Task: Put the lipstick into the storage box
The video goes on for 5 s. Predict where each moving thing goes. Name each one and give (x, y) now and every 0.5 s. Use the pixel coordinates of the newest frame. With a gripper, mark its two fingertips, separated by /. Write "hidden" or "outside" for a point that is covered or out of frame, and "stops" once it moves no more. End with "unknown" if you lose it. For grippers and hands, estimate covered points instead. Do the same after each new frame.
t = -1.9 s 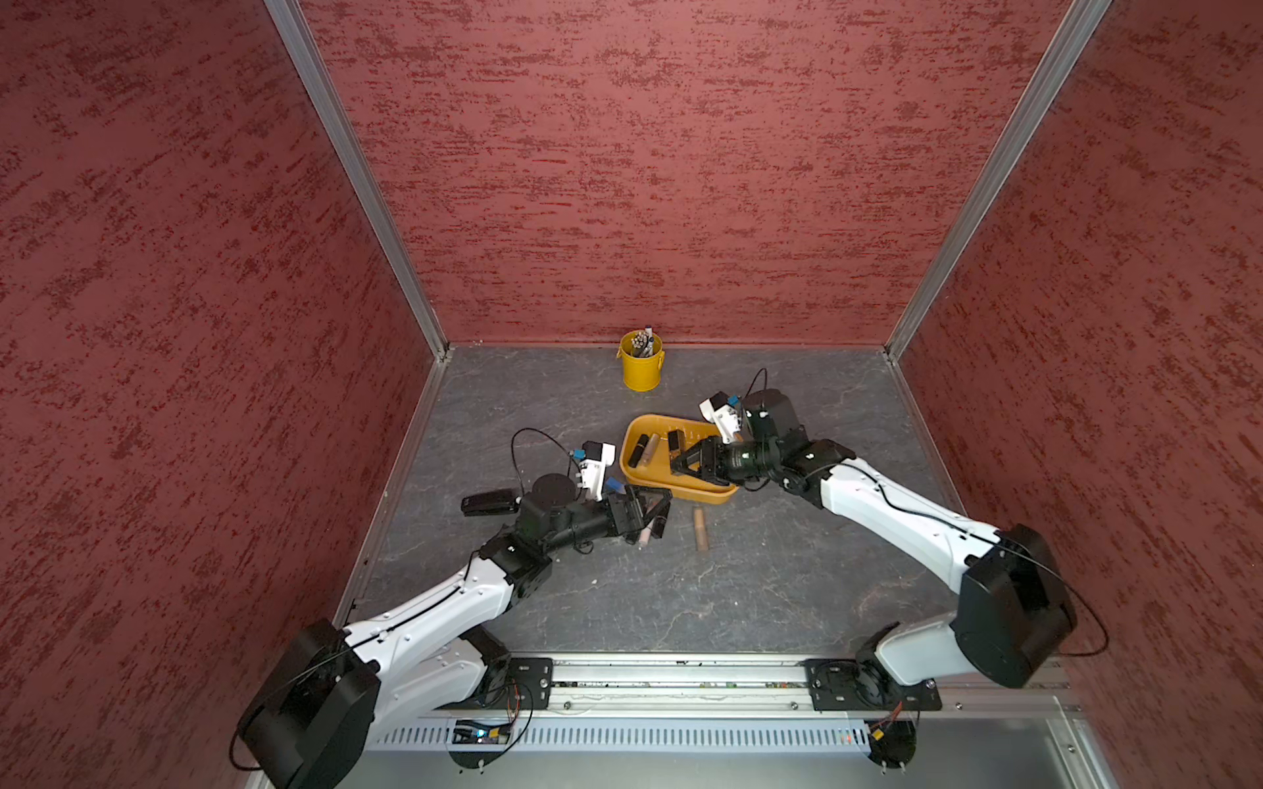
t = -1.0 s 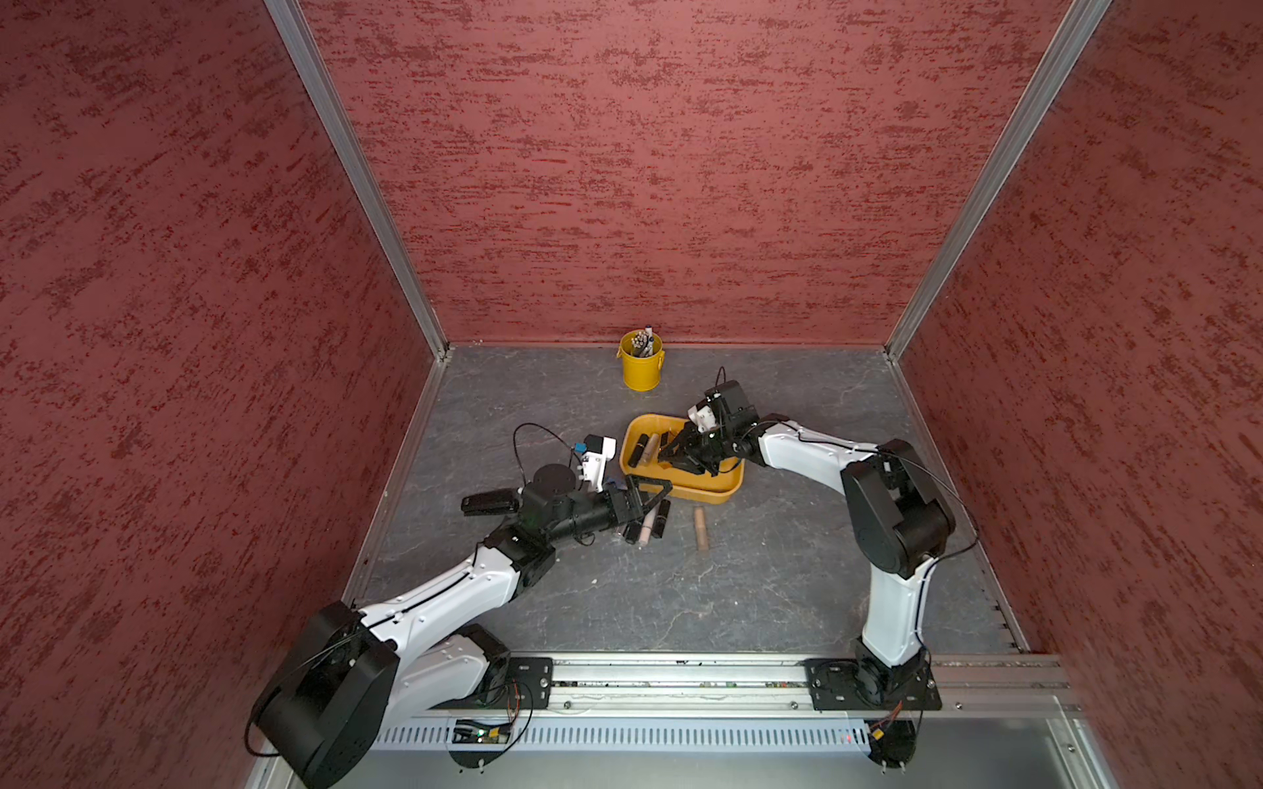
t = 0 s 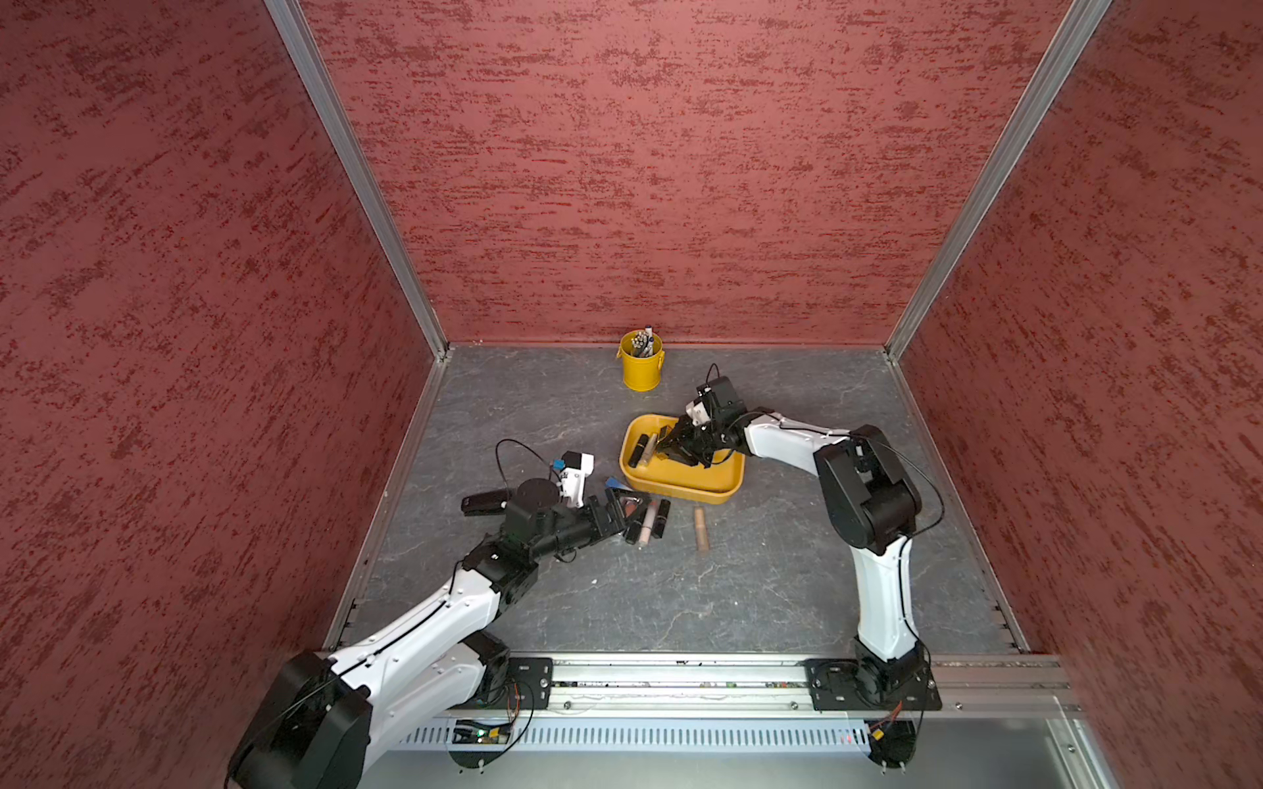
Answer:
robot's left gripper: (625, 511)/(649, 499) (620, 512)/(645, 498) (619, 514)/(643, 500) (616, 516)/(641, 503) (614, 519)/(638, 505) (613, 520)/(638, 506) (637, 533)/(670, 526) (629, 533)/(664, 527) (624, 532)/(660, 525) stops
robot's right gripper: (660, 447)/(667, 453) (658, 448)/(669, 458) (656, 444)/(668, 454) (678, 441)/(694, 448) (696, 433)/(715, 437) (721, 433)/(741, 437) (723, 509)/(748, 510) (705, 552)/(732, 548) (692, 544)/(714, 540) stops

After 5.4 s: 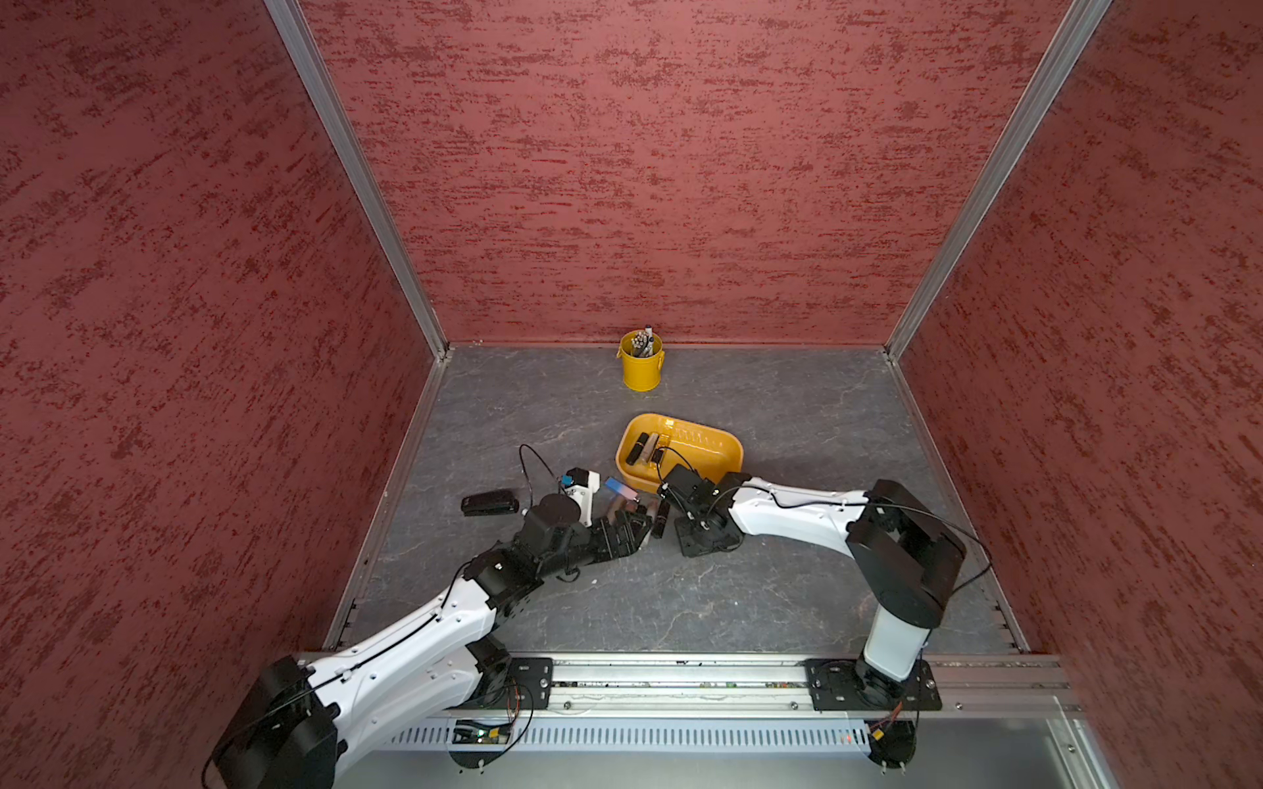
tan lip gloss tube: hidden (691, 521) (678, 508) (670, 496) (666, 490) (667, 489) (661, 489) (669, 472) (683, 452) stops
robot's left gripper: (616, 530)/(651, 522) (619, 527)/(653, 519) (630, 513)/(660, 509) (656, 500)/(674, 499) (670, 490)/(679, 489) (673, 490)/(677, 489) (665, 488)/(671, 488) (668, 469)/(677, 469) (686, 445)/(695, 447) stops
robot's right gripper: (694, 544)/(703, 542) (696, 547)/(704, 545) (680, 533)/(688, 531) (671, 517)/(678, 516) (664, 519)/(671, 517) (662, 520)/(672, 518) (677, 512)/(699, 507) (708, 516)/(737, 505) (716, 506)/(754, 489) (726, 497)/(763, 484) (726, 476)/(752, 476)

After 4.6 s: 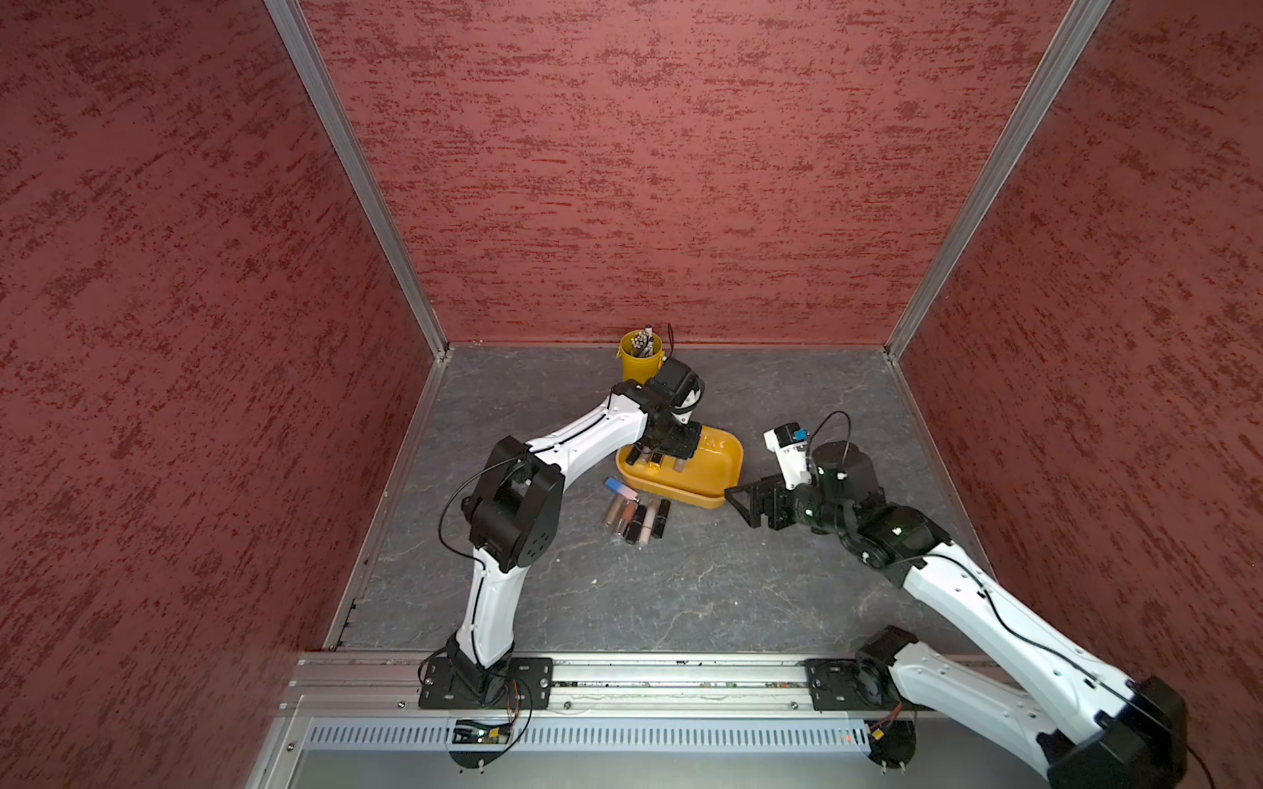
robot's left gripper: (683, 448)/(692, 451) (682, 447)/(691, 449) (675, 449)/(684, 452) (669, 447)/(678, 450) (667, 450)/(678, 454) (667, 450)/(679, 455) (676, 444)/(693, 449) (646, 443)/(667, 445) (614, 479)/(636, 479) (595, 510)/(620, 507) (575, 513)/(604, 510)
robot's right gripper: (726, 494)/(761, 484) (727, 474)/(751, 475) (731, 472)/(753, 475) (733, 473)/(755, 477) (734, 472)/(756, 476) (736, 472)/(757, 475) (736, 472)/(757, 476) (734, 478)/(755, 484) (698, 508)/(723, 510) (651, 539)/(686, 532) (656, 532)/(686, 529)

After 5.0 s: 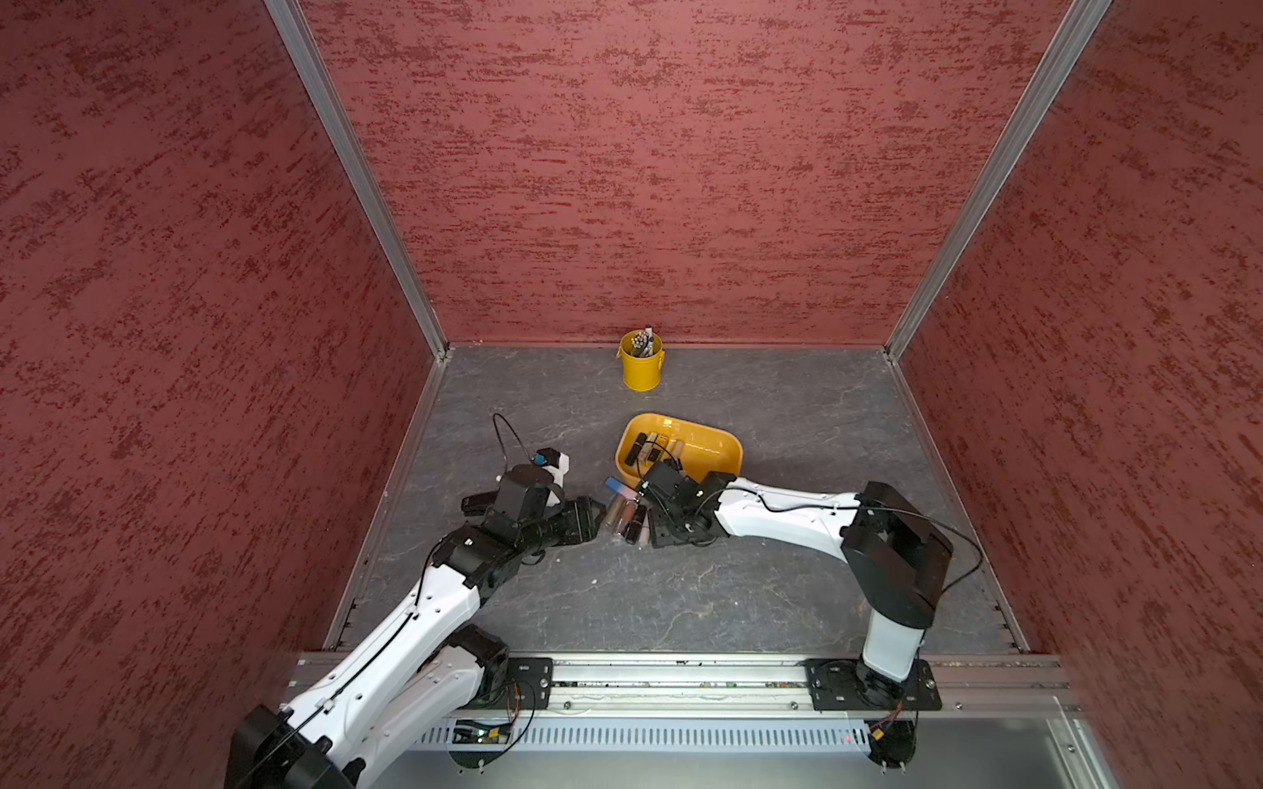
black lipstick: hidden hidden hidden hidden (668, 515) (680, 504) (666, 487) (661, 481) (660, 481) (649, 479) (663, 464)
robot's left gripper: (576, 513)/(604, 510) (570, 513)/(599, 509) (568, 512)/(597, 509) (568, 515)/(598, 511) (581, 515)/(611, 509) (617, 485)/(637, 479) (651, 468)/(664, 468) (662, 463)/(670, 463) (666, 462)/(670, 461) (650, 458)/(657, 456) (666, 441)/(675, 442)
robot's right gripper: (656, 533)/(686, 529) (659, 520)/(685, 519) (662, 524)/(682, 522) (663, 525)/(673, 524) (671, 536)/(681, 535) (681, 510)/(688, 510) (661, 491)/(664, 491) (658, 492)/(661, 492) (657, 492)/(662, 492) (675, 483)/(691, 481) (709, 503)/(735, 499)

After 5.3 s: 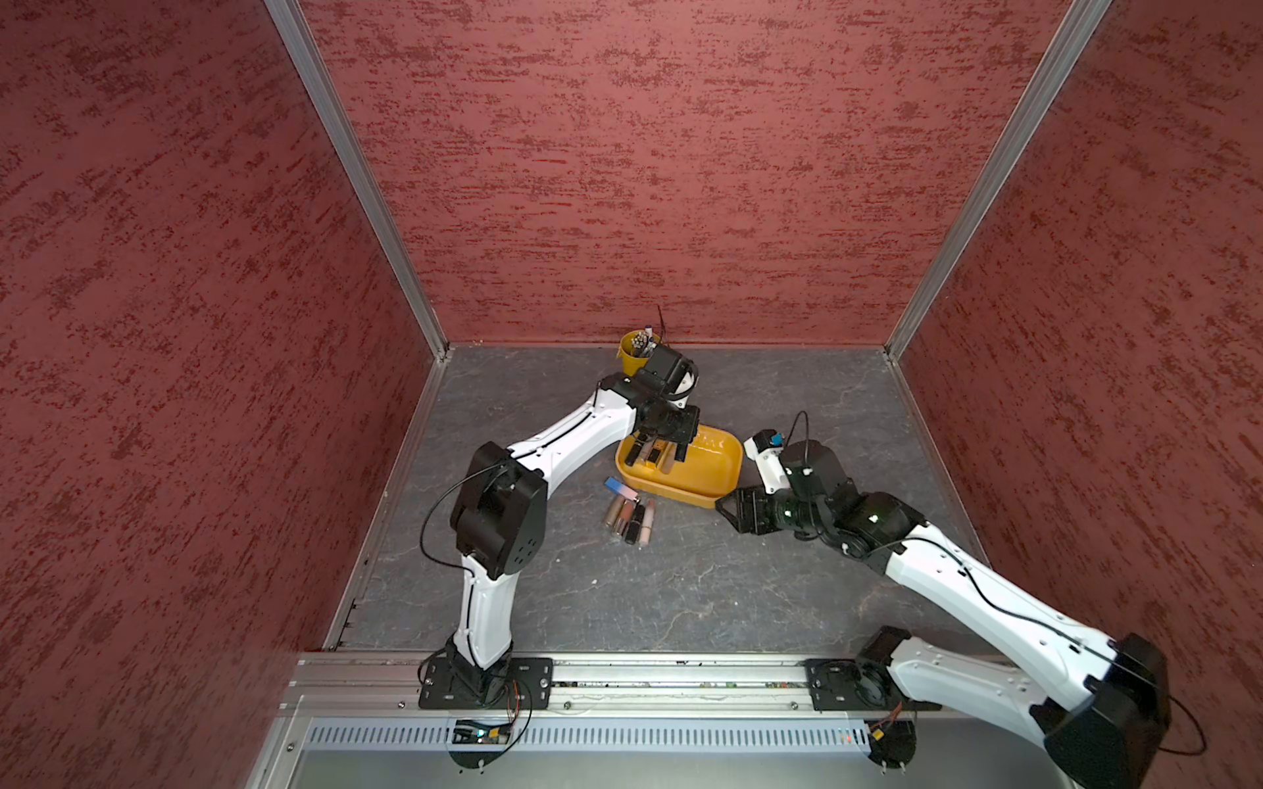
robot's left gripper: (685, 430)/(694, 432) (689, 439)/(697, 442) (688, 443)/(696, 446) (687, 440)/(695, 444) (680, 443)/(691, 448) (677, 428)/(700, 436) (634, 417)/(664, 419) (583, 477)/(614, 475) (571, 520)/(604, 511) stops
robot's right gripper: (717, 505)/(745, 500) (720, 511)/(748, 505) (724, 509)/(751, 498) (720, 510)/(746, 497) (718, 509)/(745, 497) (715, 506)/(741, 494) (683, 516)/(707, 509) (644, 535)/(670, 528) stops

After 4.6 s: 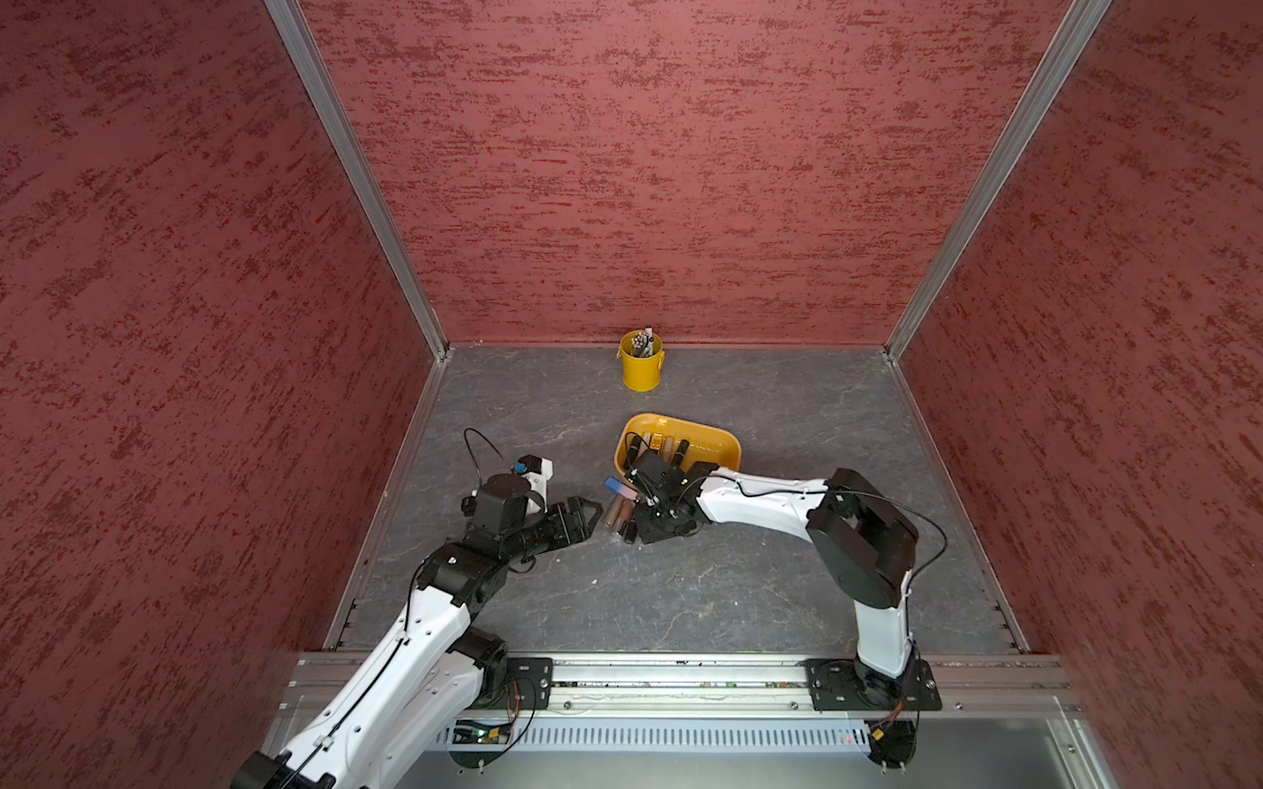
pink lip gloss tube: (643, 525) (643, 525) (653, 520) (678, 510) (703, 499) (710, 492) (710, 487) (710, 487) (705, 492) (695, 477) (705, 454)
robot's left gripper: (569, 518)/(601, 509) (568, 518)/(600, 508) (567, 517)/(599, 506) (586, 514)/(612, 500) (641, 501)/(664, 495) (688, 469)/(708, 469) (708, 467)/(718, 466) (716, 465)/(719, 464) (711, 474)/(716, 474) (697, 458)/(705, 458) (708, 435)/(716, 437)
robot's right gripper: (642, 533)/(661, 528) (646, 532)/(663, 528) (663, 536)/(672, 534) (699, 566)/(707, 563) (708, 524)/(715, 523) (705, 496)/(710, 496) (707, 490)/(711, 490) (707, 489)/(710, 489) (708, 487)/(721, 486) (725, 490)/(746, 490) (739, 503)/(763, 501)

